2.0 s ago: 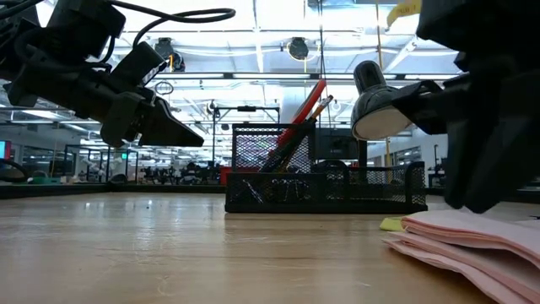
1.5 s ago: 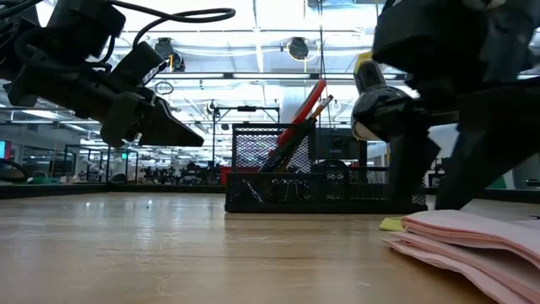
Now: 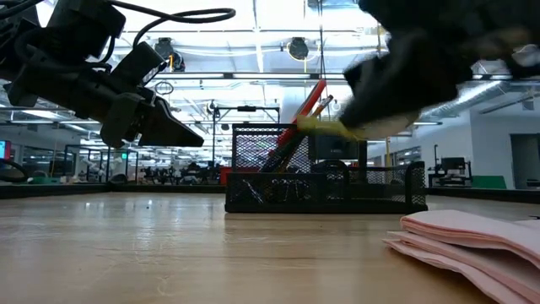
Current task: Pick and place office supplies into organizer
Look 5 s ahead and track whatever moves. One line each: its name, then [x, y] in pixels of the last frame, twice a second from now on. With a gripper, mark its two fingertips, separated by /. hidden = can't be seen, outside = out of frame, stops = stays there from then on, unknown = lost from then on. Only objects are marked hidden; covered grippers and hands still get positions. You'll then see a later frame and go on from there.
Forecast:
yellow sticky note pad: [329, 128] [293, 114] [291, 153] [292, 156] [293, 163] [295, 177] [297, 186] stops
pink sticky note pad: [481, 231] [481, 231] [481, 231] [481, 231] [481, 231] [481, 231] [481, 231] [481, 231] [481, 241] [489, 244] [502, 241]
robot's right gripper: [339, 132]/[334, 133] [298, 115]/[297, 115] [294, 156]/[294, 155] [300, 166]/[299, 166] [298, 164]/[297, 163] [293, 120]/[292, 123] [391, 25]/[365, 47] outside outside outside outside

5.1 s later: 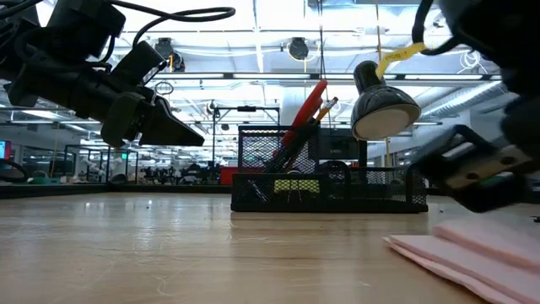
pink sticky note pad: [505, 240] [509, 230] [509, 231] [509, 231] [512, 231] [517, 233] [521, 234] [505, 182] [410, 111] [375, 127] [373, 156]
robot's left gripper: [204, 141]/[204, 142] [205, 141]/[204, 142] [212, 97]/[210, 96] [210, 99]/[208, 99] [208, 110]/[206, 110] [208, 110]/[206, 110] [208, 111]/[206, 111] [208, 111]/[206, 111] [208, 113]/[205, 113] [208, 113]/[205, 113] [211, 127]/[209, 127]
robot's right gripper: outside outside outside outside/[513, 205] outside outside/[532, 254] outside outside [435, 86]/[435, 86] [392, 109]/[392, 109] [384, 145]/[384, 145]

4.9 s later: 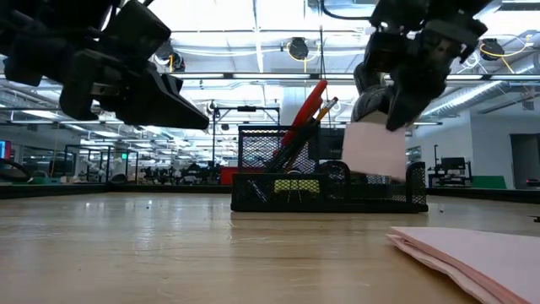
pink sticky note pad: [375, 151] [364, 176] [361, 178] [364, 185] [367, 192] [370, 199] stops
robot's left gripper: [210, 124]/[208, 125] [211, 129]/[210, 129] [213, 130]/[212, 130] [213, 130]/[212, 130] [212, 131]/[211, 132] [212, 133]/[211, 133] stops
robot's right gripper: [386, 133]/[386, 133] [371, 159]/[371, 159] [364, 163]/[364, 163] [362, 187]/[362, 187] [360, 182]/[352, 181] [364, 161]/[356, 160] [361, 151]/[359, 148] [362, 162]/[362, 162] [365, 176]/[365, 176] [360, 168]/[360, 168] [362, 104]/[362, 104]

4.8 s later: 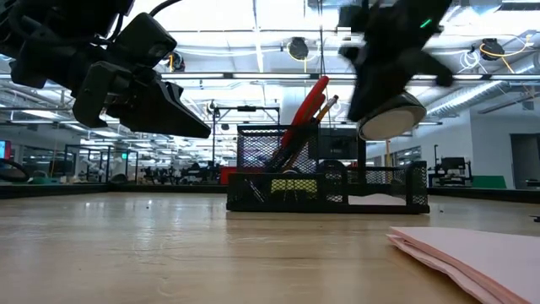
pink sticky note pad: [479, 255] [479, 255] [479, 255] [479, 255] [477, 255] [472, 255] [463, 247] [456, 239] [456, 239] [454, 240] [452, 242]
pink sticky note sheet: [477, 268] [477, 268] [477, 268] [477, 268] [477, 269] [478, 273] [475, 269] [470, 263] [470, 263] [467, 263] [461, 262]
robot's left gripper: [211, 133]/[210, 134] [207, 129]/[205, 129] [243, 49]/[238, 47] [364, 109]/[363, 109] [350, 119]/[349, 119] [333, 139]/[332, 141] [333, 139]/[330, 141] [264, 226]/[254, 235] [348, 169]/[290, 243] [388, 233]/outside [379, 255]/outside
robot's right gripper: [349, 127]/[349, 127] [399, 79]/[399, 79] outside/[527, 101] outside/[538, 201] outside outside [434, 268]/[432, 267] outside/[494, 61] outside/[492, 172] outside/[530, 212] [498, 207]/[475, 225]

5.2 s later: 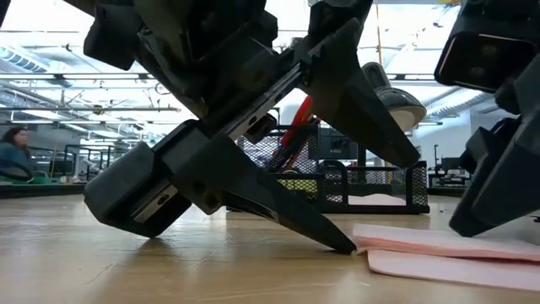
pink sticky note pad: [447, 241] [439, 226] [447, 232] [448, 232] [452, 232] [465, 229] [465, 228] [467, 227] [466, 224] [465, 221] [441, 198]
pink sticky note sheet: [456, 261] [456, 261] [460, 252] [460, 252] [463, 250] [474, 246] [474, 245] [474, 243] [472, 237] [469, 232] [454, 233]
robot's left gripper: [381, 265]/outside [381, 281]/outside [366, 295]/outside [375, 280]/outside [376, 276]/outside [377, 268]/[356, 297] [371, 275]/[354, 301] [380, 272]/[367, 297] [381, 275]/[367, 301] [377, 282]/outside [326, 234]/[303, 259]
robot's right gripper: [481, 233]/[461, 245] [465, 236]/[447, 248] [436, 225]/[428, 240] [434, 219]/[426, 234] [421, 202]/[412, 220] [414, 207]/[402, 224] [537, 61]/[475, 84] outside/[516, 220] outside/[487, 253] [480, 263]/[470, 254] [475, 239]/[474, 239]

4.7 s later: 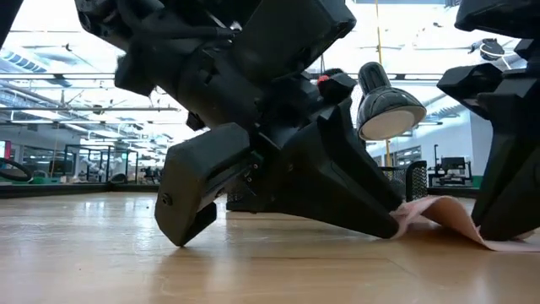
yellow sticky note pad: hidden hidden [294, 186] [294, 186] [294, 186] [297, 186] [302, 187] [307, 188] [309, 188] stops
pink sticky note pad: hidden hidden [371, 200] [371, 200] [371, 200] [374, 201] [378, 202] [383, 203] stops
pink sticky note pad: [464, 220] [426, 184] [387, 149] [376, 113] [372, 142] [370, 168] [375, 182] [379, 196] stops
pink sticky note sheet: [468, 230] [445, 236] [422, 241] stops
black mesh desk organizer: [323, 177] [323, 177] [323, 177] [323, 177] [323, 177] [326, 177] [330, 177] [334, 177] stops
robot's left gripper: [375, 263]/[363, 289] [312, 263]/outside [333, 225]/[292, 285] [254, 33]/[247, 73] outside outside outside outside outside/[196, 8] [217, 8]/[208, 21] [224, 17]/[217, 32]
robot's right gripper: [477, 251]/[474, 248] [458, 231]/[458, 231] [422, 116]/[422, 116] [408, 81]/[408, 81] [381, 123]/[381, 123] [378, 172]/[378, 172] [379, 195]/[371, 186] [376, 172]/[364, 160] [430, 101]/[423, 104] [457, 200]/[456, 200] [404, 205]/[404, 205]

